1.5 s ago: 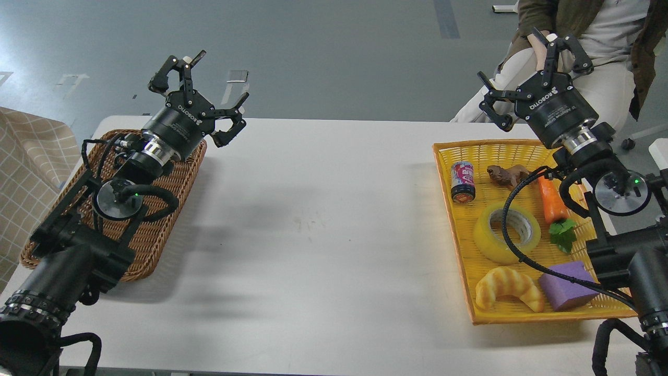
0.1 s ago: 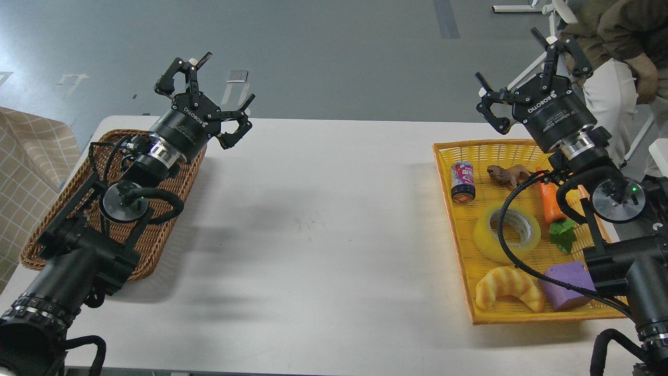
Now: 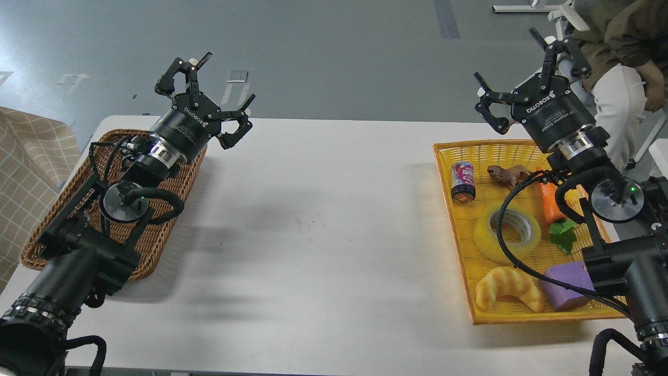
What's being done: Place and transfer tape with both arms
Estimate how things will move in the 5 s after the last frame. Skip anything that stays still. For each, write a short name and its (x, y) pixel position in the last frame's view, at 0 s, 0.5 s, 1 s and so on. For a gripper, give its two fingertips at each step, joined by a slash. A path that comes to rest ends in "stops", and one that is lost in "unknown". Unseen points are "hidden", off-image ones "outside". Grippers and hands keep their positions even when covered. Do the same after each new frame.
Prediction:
robot's right gripper: (533, 30)/(481, 70) (533, 30)/(481, 70) (532, 30)/(480, 69) (531, 30)/(479, 69) (535, 29)/(482, 68) (551, 19)/(501, 66) (560, 26)/(559, 71) (575, 106)/(599, 135) (545, 172)/(581, 183) (529, 203)/(560, 208) (521, 216)/(547, 219)

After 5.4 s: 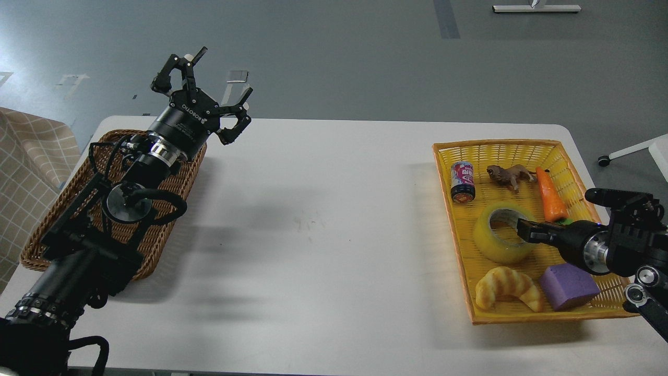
yellow tape roll: (506, 232) (505, 217) (492, 146) (408, 136) (340, 186) (338, 200) (333, 202) (330, 215) (329, 220) stops
robot's right gripper: (519, 224)/(539, 226) (527, 230)/(527, 230) (516, 164)/(516, 164) (425, 122)/(425, 122) (341, 189)/(341, 189) (363, 194)/(363, 194) (348, 195)/(348, 195) (346, 210)/(346, 210) (342, 213)/(350, 211) (336, 218)/(359, 212) (318, 186)/(355, 185)

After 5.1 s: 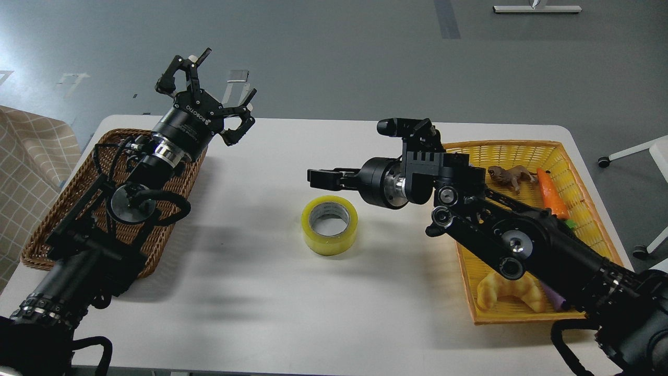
robot's left gripper: (208, 52)/(250, 88) (205, 52)/(247, 88) (191, 47)/(233, 85) (185, 36)/(224, 77) (230, 19)/(247, 64) (305, 67)/(291, 91) (353, 147)/(319, 131) (352, 182)/(320, 161) (337, 192)/(303, 171) (338, 208)/(305, 186) (333, 210)/(305, 192)
robot's right gripper: (309, 174)/(347, 174) (427, 34)/(431, 77) outside/(489, 18) outside/(481, 40) (600, 16)/(539, 62) (633, 40)/(568, 80) (632, 43)/(567, 83) (631, 45)/(567, 84) (628, 53)/(565, 91) (626, 57)/(563, 95) (624, 61)/(562, 98)

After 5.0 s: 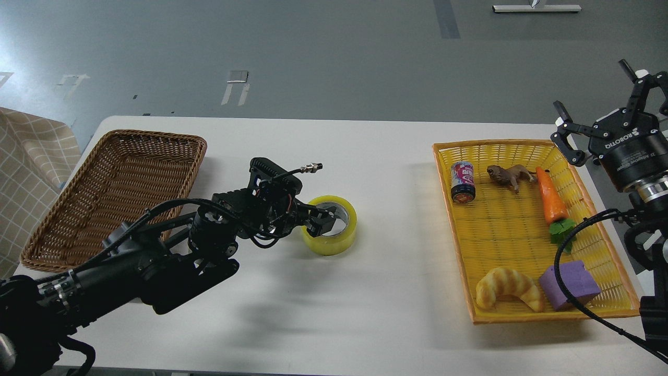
yellow tape roll: (329, 225) (328, 225) (328, 197) (296, 137) (191, 127) (123, 182) (116, 207) (119, 209) (133, 206) stops
robot's left gripper: (333, 210)/(304, 191) (320, 211)/(313, 207) (326, 193)/(326, 193) (289, 117)/(289, 117) (167, 105)/(167, 105) (105, 169)/(105, 169) (95, 194)/(95, 194) (97, 199)/(97, 199) (122, 187)/(89, 185) (122, 104)/(99, 131) outside/(196, 44)
robot's right gripper: (624, 61)/(562, 98) (624, 61)/(562, 98) (624, 61)/(563, 98) (624, 61)/(562, 99) (621, 62)/(559, 98) (619, 67)/(558, 103) (619, 68)/(558, 104) (619, 68)/(558, 104) (619, 67)/(558, 103) (620, 64)/(559, 101) (623, 36)/(559, 77)

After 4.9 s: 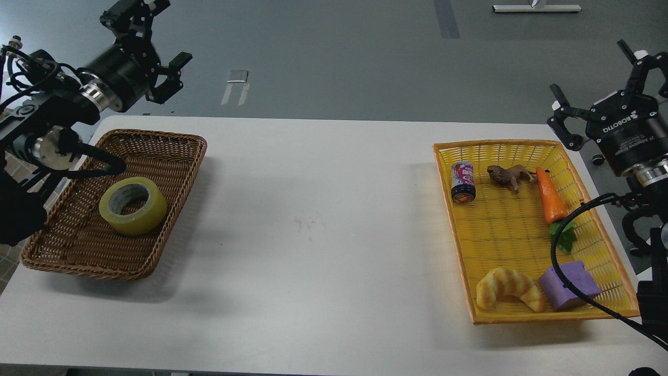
robot's left gripper: (164, 2)/(185, 52) outside/(273, 19) (213, 15)/(253, 57) (197, 18)/(241, 57) (202, 17)/(246, 57) (203, 22)/(248, 62) (203, 23)/(248, 63) (206, 23)/(251, 63) stops
robot's right gripper: (623, 42)/(559, 82) outside/(541, 33) (571, 18)/(515, 58) (537, 2)/(485, 47) (525, 4)/(472, 48) (525, 5)/(472, 49) (542, 1)/(485, 43) (546, 4)/(488, 44) (547, 3)/(488, 43) (546, 7)/(488, 47) (545, 8)/(487, 47)

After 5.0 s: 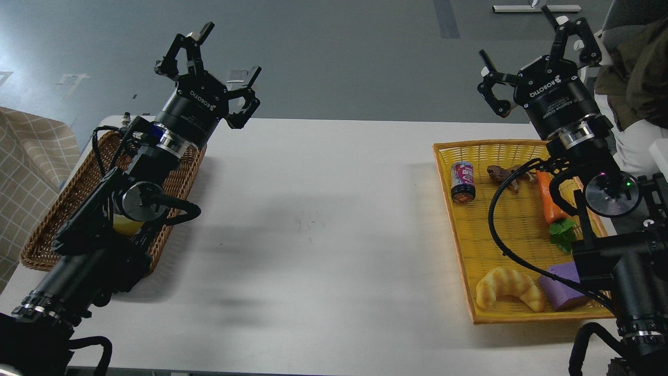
robot's left gripper: (210, 25)/(254, 65) (209, 25)/(254, 64) (210, 24)/(255, 63) (210, 23)/(255, 63) (216, 24)/(260, 64) stops
robot's right gripper: (545, 8)/(487, 47) (543, 11)/(485, 50) (545, 6)/(486, 46) (543, 13)/(485, 52) (542, 16)/(484, 55) (543, 23)/(486, 61) (544, 27)/(487, 63) (553, 28)/(495, 64) (553, 29)/(494, 65) (553, 31)/(495, 66) (561, 30)/(502, 64)

